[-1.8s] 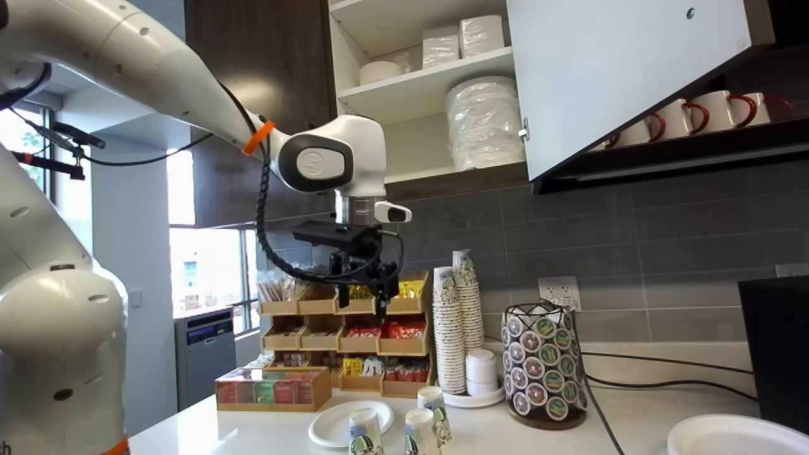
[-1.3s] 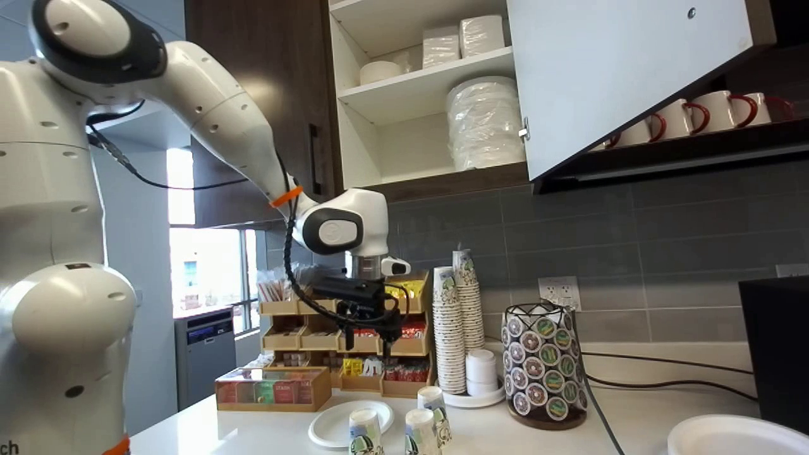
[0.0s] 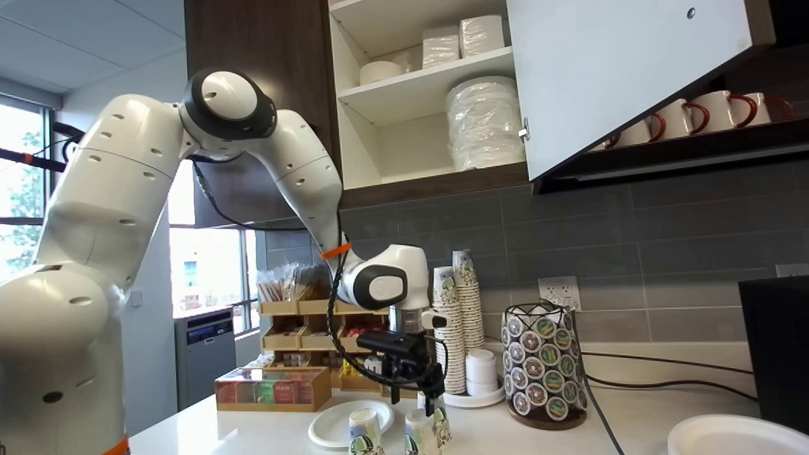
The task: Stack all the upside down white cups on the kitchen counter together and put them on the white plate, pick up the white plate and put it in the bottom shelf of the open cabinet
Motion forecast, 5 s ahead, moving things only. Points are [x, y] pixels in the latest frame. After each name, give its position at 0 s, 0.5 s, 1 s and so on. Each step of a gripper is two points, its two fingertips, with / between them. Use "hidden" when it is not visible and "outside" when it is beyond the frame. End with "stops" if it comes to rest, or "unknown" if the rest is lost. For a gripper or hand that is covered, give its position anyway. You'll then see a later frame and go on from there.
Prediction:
patterned white paper cup: [422, 441] [422, 441] [422, 441] [423, 441] [434, 432] [433, 379] [431, 369] [429, 371] [430, 388] [431, 405] [434, 409]
gripper: [430, 413]/[397, 403] [429, 427]/[404, 417] [436, 426]/[404, 414] [435, 429]/[408, 419] [441, 416]/[417, 409] [443, 359]/[419, 361] [428, 336]/[405, 338] [435, 353]/[412, 353] [445, 363]/[421, 362] [441, 388]/[418, 385] [446, 394]/[422, 391]

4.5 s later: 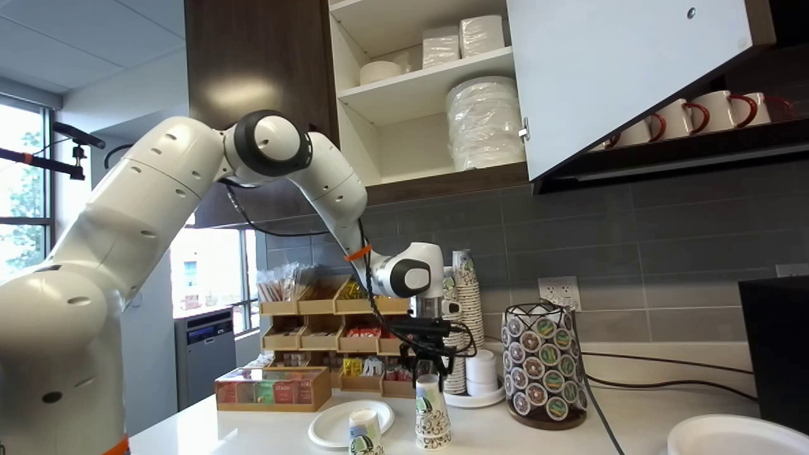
patterned white paper cup: [431, 406] [434, 409] [436, 409] [428, 390] [421, 370] [391, 369] [368, 380] [375, 390] [391, 399] [408, 409] [417, 415]
patterned white paper cup: [432, 418] [435, 418] [436, 416] [429, 397] [422, 378] [391, 377] [367, 388] [374, 397] [391, 407] [409, 416] [418, 422]
patterned white paper cup: [365, 441] [365, 441] [365, 441] [365, 441] [365, 441] [365, 441] [365, 441] [377, 438] [394, 433] [410, 428] [420, 430]
gripper: [441, 390]/[418, 387] [446, 394]/[423, 391] [448, 394]/[424, 391] [452, 385]/[428, 382] [439, 353]/[414, 351] [405, 352]/[381, 349] [382, 362]/[356, 358] [379, 371]/[353, 367] [398, 382]/[373, 382] [417, 390]/[392, 390] [430, 401]/[405, 400]

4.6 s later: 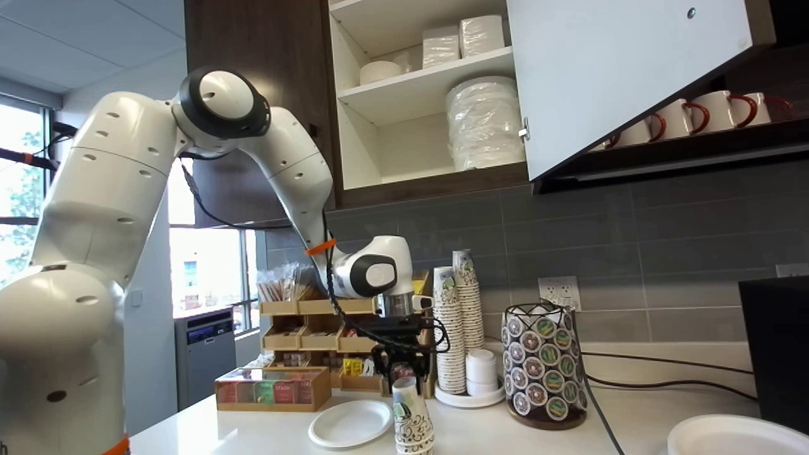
patterned white paper cup: [411, 411] [419, 415] [423, 418] [421, 413] [403, 389] [375, 383] [348, 385] [345, 394] stops
patterned white paper cup: [412, 418] [420, 423] [425, 426] [421, 420] [403, 395] [374, 388] [347, 391] [345, 399] stops
patterned white paper cup: [413, 427] [421, 431] [426, 434] [422, 428] [403, 401] [374, 394] [347, 396] [345, 405] stops
gripper: [419, 392]/[394, 392] [432, 400]/[407, 400] [435, 401]/[411, 399] [433, 397]/[408, 395] [418, 372]/[394, 371] [386, 360]/[364, 359] [361, 371]/[338, 368] [363, 378]/[341, 375] [375, 370]/[345, 362] [388, 373]/[358, 364] [394, 407]/[364, 390]

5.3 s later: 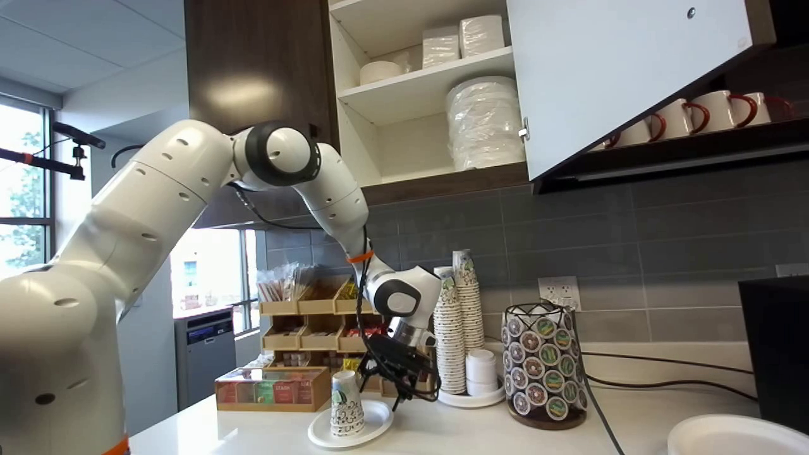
patterned white paper cup: [346, 399] [346, 399] [346, 399] [346, 399] [346, 399] [344, 400] [343, 400] [342, 398] [342, 391] [349, 377] [346, 362]
patterned white paper cup: [346, 404] [346, 404] [346, 404] [346, 404] [346, 404] [344, 405] [343, 406] [343, 403] [343, 396] [350, 382] [348, 367]
patterned white paper cup: [348, 409] [348, 409] [348, 409] [348, 409] [348, 409] [346, 410] [344, 411] [344, 408] [345, 401] [350, 387] [348, 372]
white paper plate: [350, 423] [350, 423] [350, 423] [350, 423] [350, 423] [348, 425] [346, 426] [345, 423] [347, 416] [352, 402] [350, 387]
gripper: [394, 409]/[363, 393] [391, 422]/[361, 403] [395, 441]/[368, 420] [393, 441]/[374, 425] [392, 440]/[366, 418] [381, 440]/[369, 429] [373, 436]/[371, 434] [373, 435]/[371, 433] [374, 423]/[372, 420] [379, 412]/[377, 409] [380, 398]/[378, 395]

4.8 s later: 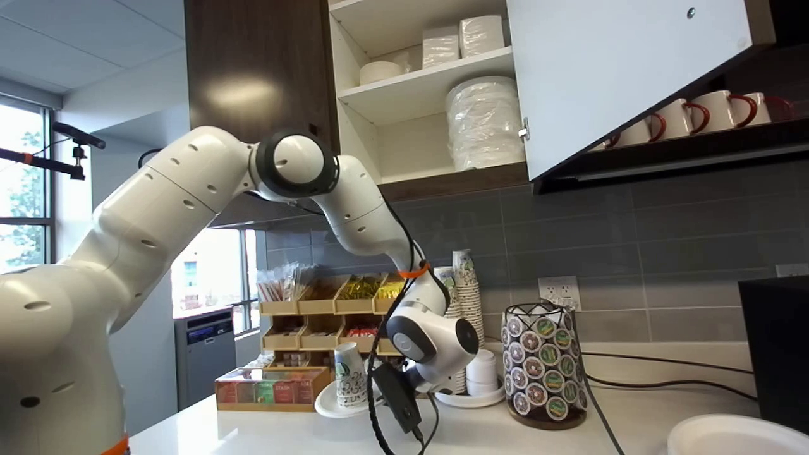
patterned white paper cup: [350, 372] [341, 348] [336, 336] [335, 330] [343, 319] [341, 293] [332, 260] [335, 251] [338, 243] [341, 229] [344, 214]
patterned white paper cup: [351, 377] [342, 353] [336, 341] [335, 335] [343, 324] [342, 298] [332, 265] [335, 257] [338, 248] [341, 234] [344, 219]
patterned white paper cup: [351, 382] [342, 359] [336, 346] [335, 340] [343, 329] [342, 303] [332, 270] [336, 262] [340, 253] [342, 239] [345, 224]
white paper plate: [354, 396] [345, 376] [337, 363] [335, 357] [343, 346] [340, 321] [330, 289] [334, 281] [338, 272] [342, 257] [345, 242]
gripper: [381, 405]/[379, 402] [373, 385]/[372, 381] [361, 369]/[360, 366] [360, 370]/[359, 368] [372, 359]/[370, 357] [372, 332]/[371, 330] [358, 299]/[357, 296] [358, 298]/[356, 295] [365, 283]/[364, 281] [367, 248]/[366, 246] [368, 245]/[366, 243]

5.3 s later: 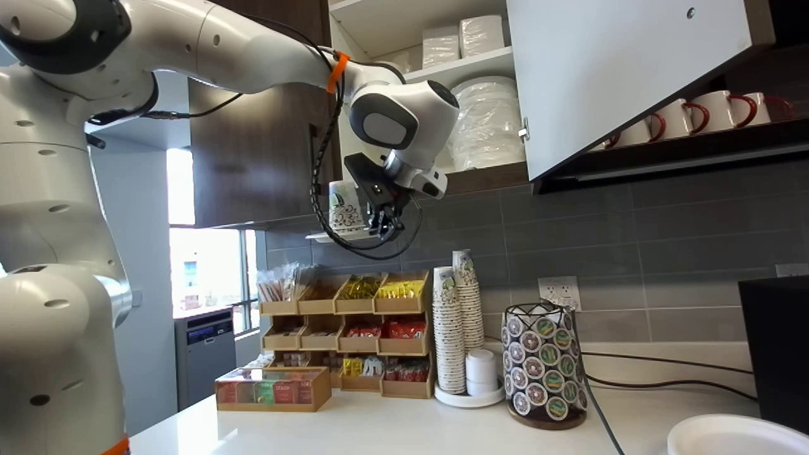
patterned white paper cup: [345, 206] [354, 183] [354, 171] [354, 161] [355, 147] [361, 140] [374, 141] [385, 145] [388, 149] stops
patterned white paper cup: [345, 211] [355, 188] [355, 176] [355, 166] [356, 152] [363, 145] [375, 146] [385, 150] [388, 154] stops
patterned white paper cup: [346, 216] [355, 193] [355, 181] [356, 171] [357, 157] [363, 150] [375, 151] [386, 155] [390, 159] stops
white paper plate: [346, 234] [356, 211] [357, 198] [357, 189] [360, 175] [366, 168] [378, 167] [389, 170] [393, 173] stops
gripper: [372, 239]/[371, 238] [383, 211]/[382, 210] [381, 198]/[380, 197] [383, 192]/[382, 190] [385, 173]/[384, 171] [387, 167]/[386, 165] [399, 167]/[398, 166] [407, 169]/[406, 168] [409, 174]/[409, 173] [412, 178]/[409, 173] [420, 172]/[409, 158]

